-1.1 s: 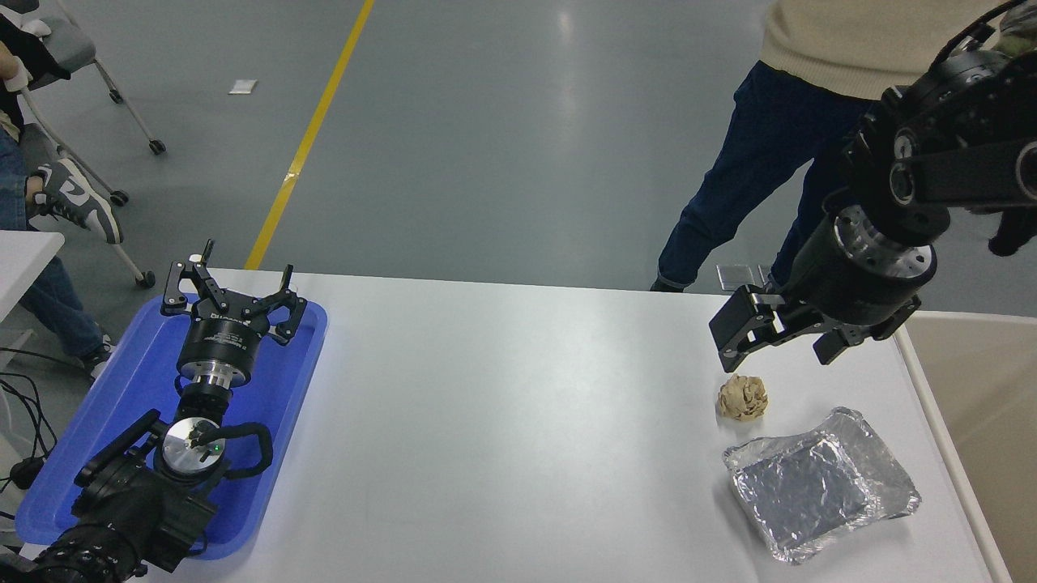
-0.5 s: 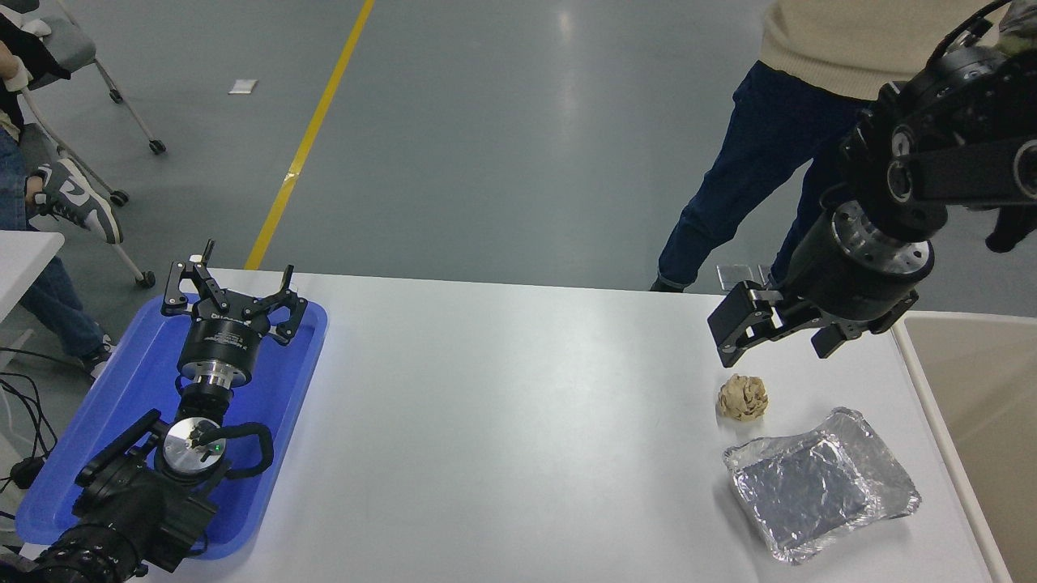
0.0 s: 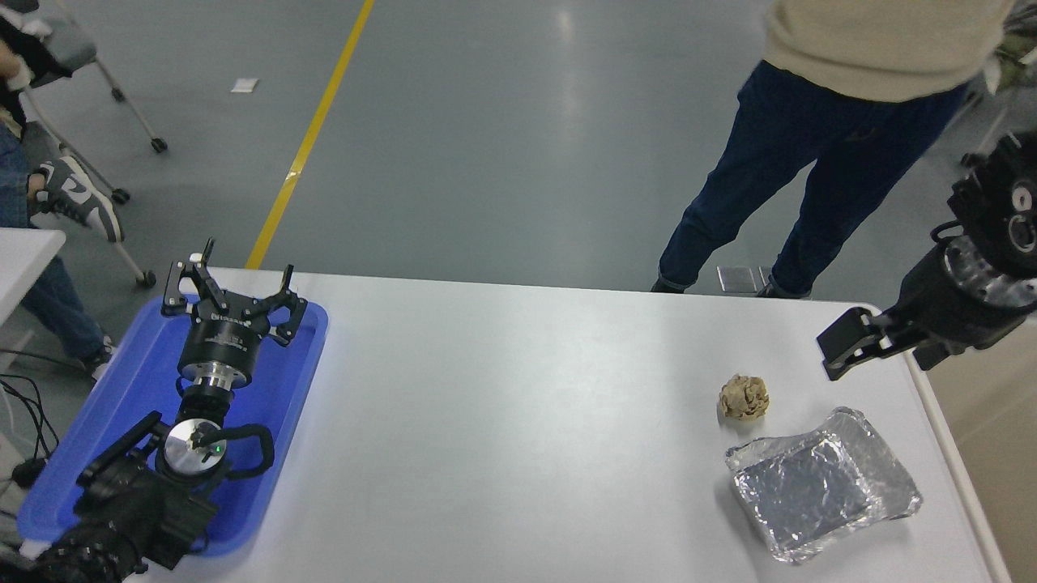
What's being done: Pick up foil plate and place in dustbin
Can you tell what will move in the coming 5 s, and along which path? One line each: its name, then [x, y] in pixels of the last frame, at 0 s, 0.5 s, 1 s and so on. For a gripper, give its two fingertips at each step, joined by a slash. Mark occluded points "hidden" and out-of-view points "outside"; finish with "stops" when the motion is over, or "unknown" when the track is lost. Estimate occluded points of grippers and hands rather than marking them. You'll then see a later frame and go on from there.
crumpled foil plate: [820, 484] [820, 484] [820, 484] [820, 484] [820, 479] [826, 445] [873, 396] [902, 351] [908, 321] [935, 320] [1007, 353]
right gripper: [822, 343]/[831, 374] [894, 407]/[899, 429] [878, 439]/[882, 457] [866, 455]/[870, 473] [864, 455]/[869, 473] [876, 430]/[880, 447] [938, 359]/[940, 379] [986, 296]/[982, 331] [1009, 254]/[1002, 298] [1016, 241]/[1006, 290] outside

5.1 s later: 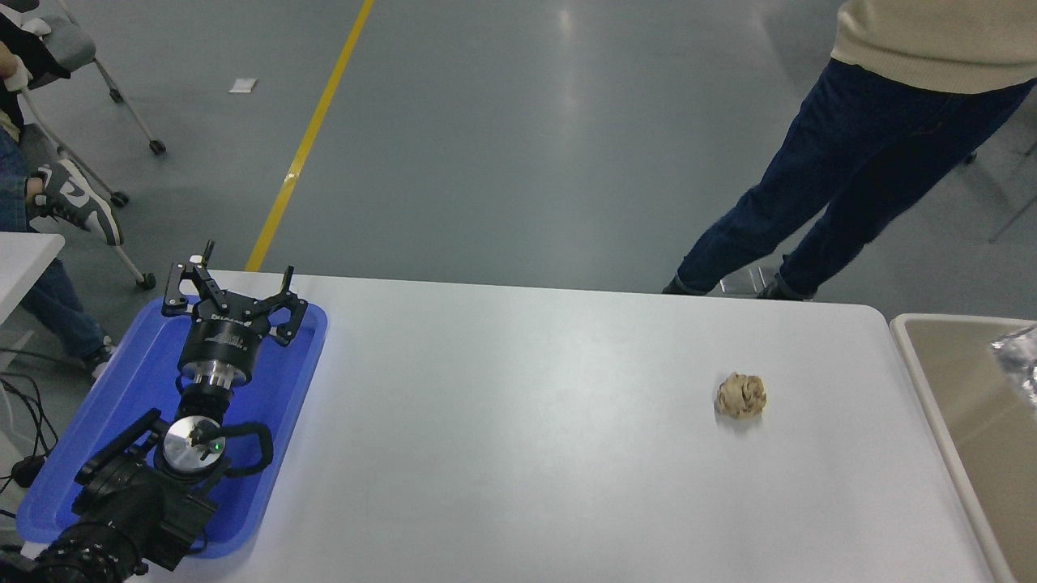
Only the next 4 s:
crumpled foil plate: [1024, 361] [1026, 366] [1007, 408] [995, 410] hidden hidden hidden hidden hidden
right gripper: outside outside outside outside outside outside [926, 326]/[925, 342] [803, 322]/[799, 342] [749, 334]/[745, 360]

